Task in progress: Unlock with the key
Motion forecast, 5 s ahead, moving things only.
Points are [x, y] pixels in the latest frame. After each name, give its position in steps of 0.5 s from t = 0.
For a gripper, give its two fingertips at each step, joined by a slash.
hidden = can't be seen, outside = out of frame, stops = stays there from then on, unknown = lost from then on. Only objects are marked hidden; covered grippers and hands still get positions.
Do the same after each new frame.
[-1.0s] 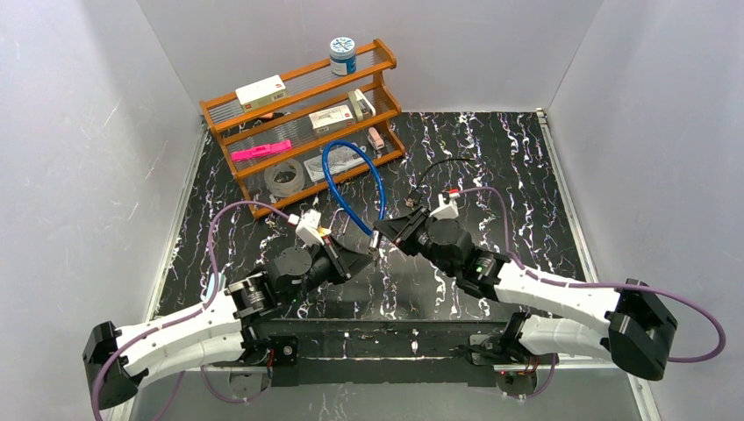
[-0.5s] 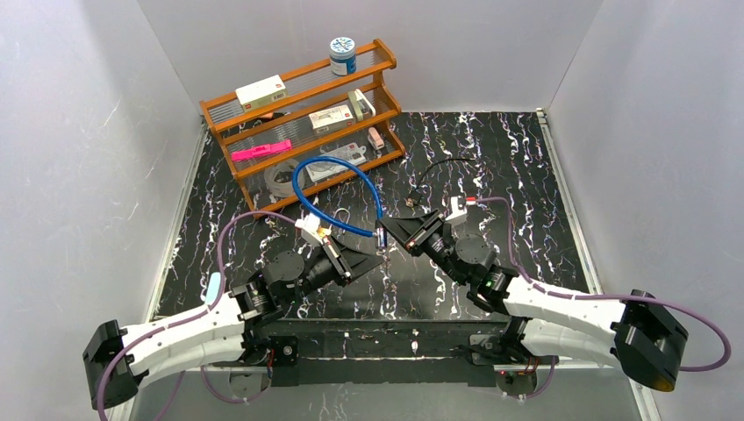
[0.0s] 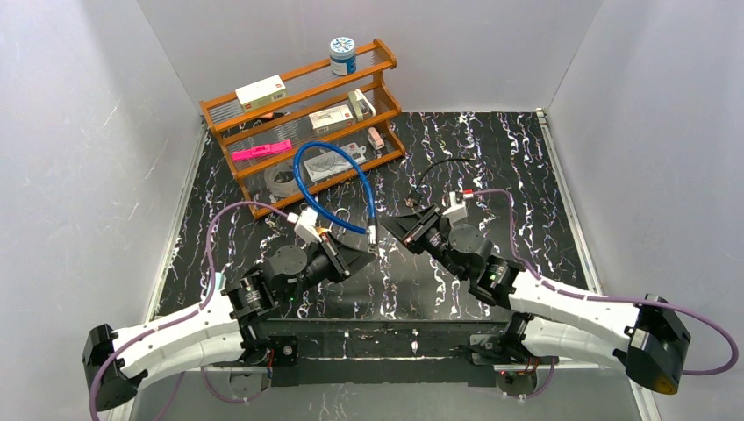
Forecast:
blue cable lock: [336, 192] [343, 214] [350, 236] [356, 254] [356, 254] [356, 253] [365, 250] [394, 243] [414, 234] stops
robot's left gripper: [375, 253]/[375, 253] [369, 251]/[369, 251] [355, 261]/[360, 260] [310, 251]/[338, 245] [292, 249]/[321, 239] [287, 245]/[316, 233] [285, 256]/[311, 242] [298, 266]/[320, 253] [288, 231]/[315, 218] [248, 197]/[284, 189] [186, 197]/[228, 183]
robot's right gripper: [382, 219]/[383, 221] [382, 233]/[382, 233] [396, 260]/[407, 268] [386, 244]/[408, 240] [406, 256]/[425, 253] [423, 260]/[441, 255] [443, 248]/[460, 244] [467, 228]/[482, 226] [470, 192]/[493, 196] [514, 163]/[553, 174] [574, 161]/[618, 182]

